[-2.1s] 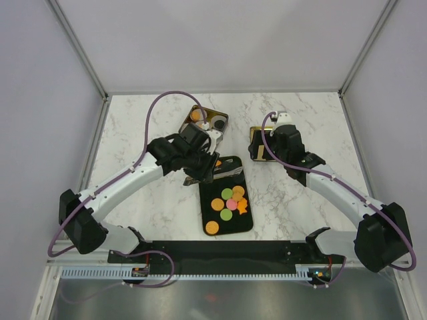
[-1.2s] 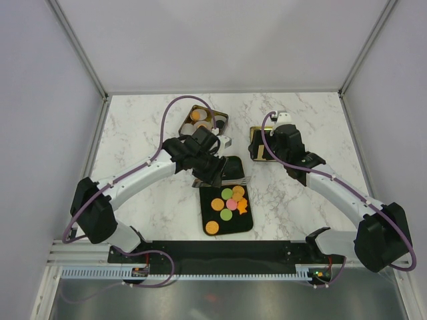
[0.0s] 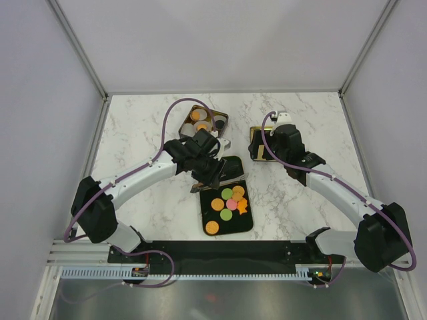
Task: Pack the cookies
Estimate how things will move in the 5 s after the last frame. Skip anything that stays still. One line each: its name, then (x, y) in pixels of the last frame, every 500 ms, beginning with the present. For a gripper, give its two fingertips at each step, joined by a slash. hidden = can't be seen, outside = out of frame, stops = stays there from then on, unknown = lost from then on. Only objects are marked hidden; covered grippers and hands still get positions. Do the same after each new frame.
metal tongs: (219, 183) (219, 183) (219, 184) (218, 184) (218, 185) (214, 178) (202, 158) (185, 136) (183, 136) (180, 136) (178, 135)
black round cookie: (236, 180) (236, 180) (236, 180) (236, 180) (236, 181) (232, 175) (216, 146) (197, 123) (194, 126) (190, 128) (188, 130)
robot's left gripper: (209, 182)/(218, 187) (209, 182)/(218, 187) (208, 183)/(217, 187) (207, 183)/(216, 188) (208, 184)/(216, 188) (207, 179)/(213, 182) (198, 164)/(205, 166) (176, 135)/(183, 136) (172, 138)/(179, 139) stops

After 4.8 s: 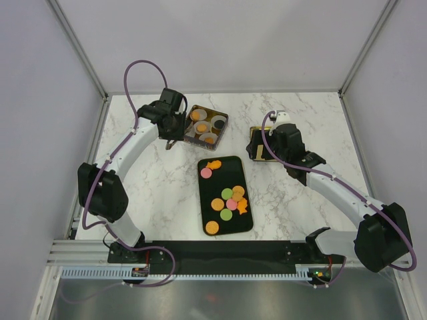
metal tongs: (179, 136) (176, 134) (172, 132) (159, 124) (151, 129) (152, 136) stops
Santa tin lid with gold inside: (272, 144) (272, 144) (272, 144) (272, 144) (272, 144) (272, 144) (272, 144) (272, 144) (272, 144) (270, 140) (268, 127)
robot's left gripper: (171, 138)/(181, 139) (171, 138)/(181, 138) (170, 137)/(180, 137) (150, 127)/(160, 125) (148, 140)/(157, 136) (146, 144)/(159, 137) (143, 138)/(158, 130) (177, 134)/(193, 130) (198, 159)/(213, 160) (200, 160)/(215, 162) (211, 137)/(227, 136)
robot's right gripper: (247, 148)/(268, 146) (247, 148)/(268, 146) (247, 147)/(268, 145) (247, 148)/(267, 146) (247, 147)/(267, 144) (247, 146)/(268, 144) (248, 142)/(269, 141) (268, 126)/(288, 129) (289, 140)/(301, 143) (291, 141)/(291, 141) (292, 130)/(292, 130)

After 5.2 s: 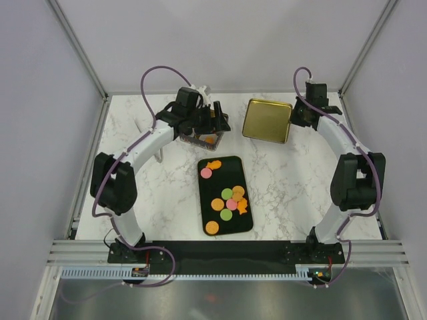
Santa tin lid with gold inside: (268, 121) (242, 121) (234, 123) (216, 126) (216, 124) (216, 128) (217, 125) (220, 122) (222, 112) (218, 100) (216, 100)
robot's left gripper: (214, 131)/(229, 128) (219, 117)/(231, 114) (224, 119)/(225, 119) (206, 125)/(207, 124) (204, 121)/(205, 120) (205, 126)/(206, 125) (200, 127)/(210, 120) (174, 97)/(185, 87) (163, 101)/(167, 97) (173, 122)/(175, 121) (184, 131)/(185, 130)
robot's right gripper: (290, 121)/(290, 121) (264, 119)/(264, 119) (253, 121)/(261, 123) (213, 156)/(229, 141) (210, 158)/(221, 142) (212, 143)/(219, 133) (215, 138)/(216, 136) (216, 138)/(217, 136) (214, 119)/(216, 117) (216, 100)/(218, 100) (219, 96)/(220, 97)

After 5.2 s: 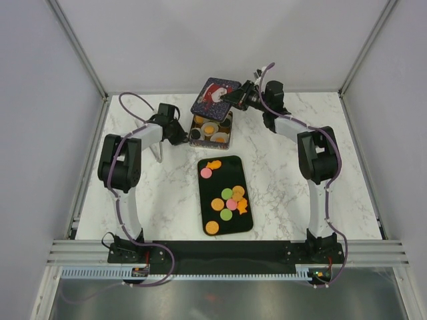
Santa tin lid with gold inside: (216, 99) (214, 111) (212, 119) (210, 122) (212, 121) (212, 121) (211, 121) (210, 121) (211, 123) stops
robot's left gripper: (187, 140)/(187, 140) (168, 128)/(171, 125) (175, 126)/(185, 117) (185, 128)/(194, 119) (189, 130)/(198, 122) (190, 130)/(199, 122) (190, 131)/(199, 123) (191, 130)/(199, 123) (192, 130)/(198, 124) stops
robot's right gripper: (222, 98)/(222, 99) (222, 110)/(222, 111) (220, 116)/(220, 117) (217, 120)/(217, 121) (221, 118)/(221, 119) (221, 118)/(221, 119) (219, 118)/(219, 120) (219, 119)/(219, 121) (222, 123)/(222, 126) (227, 125)/(227, 128) (233, 124)/(233, 127)

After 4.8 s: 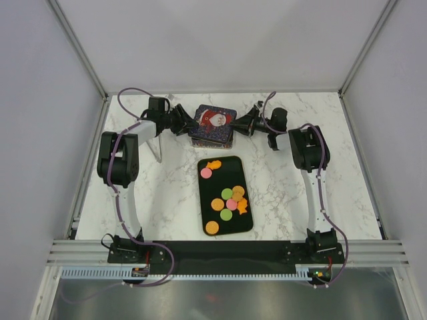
robot's left gripper: (193, 130)/(198, 125) (194, 130)/(200, 125) (194, 130)/(200, 125) (194, 130)/(200, 125) (193, 130)/(200, 124) (194, 130)/(202, 125) (195, 132)/(204, 126) (197, 137)/(206, 131) (198, 138)/(206, 133) stops
robot's right gripper: (231, 125)/(231, 128) (233, 122)/(234, 126) (236, 121)/(237, 126) (238, 122)/(240, 127) (231, 124)/(237, 129) (231, 122)/(238, 127) (228, 123)/(236, 128) (228, 123)/(237, 128) (227, 125)/(237, 130) (224, 127)/(236, 128) (222, 126)/(236, 125)

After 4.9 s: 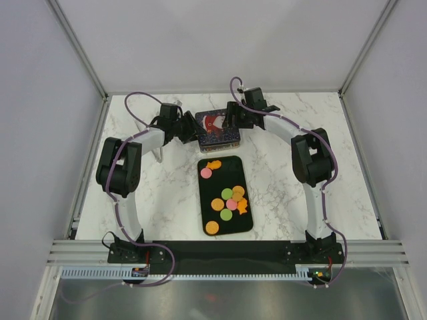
Santa tin lid with gold inside: (218, 127) (219, 128) (220, 130) (221, 132) (220, 133) (220, 133) (220, 132) (220, 131) (221, 131) (222, 131) (222, 135)
robot's left gripper: (199, 138)/(207, 133) (200, 138)/(207, 133) (201, 139)/(208, 134) (204, 144)/(214, 138) (198, 137)/(208, 129) (196, 133)/(205, 124) (198, 130)/(203, 124) (199, 130)/(204, 125) (200, 130)/(204, 125) (200, 129)/(205, 124) (200, 138)/(211, 130)
robot's right gripper: (222, 126)/(236, 127) (222, 126)/(236, 125) (222, 127)/(238, 126) (227, 131)/(241, 130) (225, 132)/(239, 131) (225, 133)/(239, 131) (226, 133)/(240, 131) (225, 133)/(239, 131) (224, 133)/(240, 129) (225, 132)/(241, 129) (228, 134)/(242, 134)

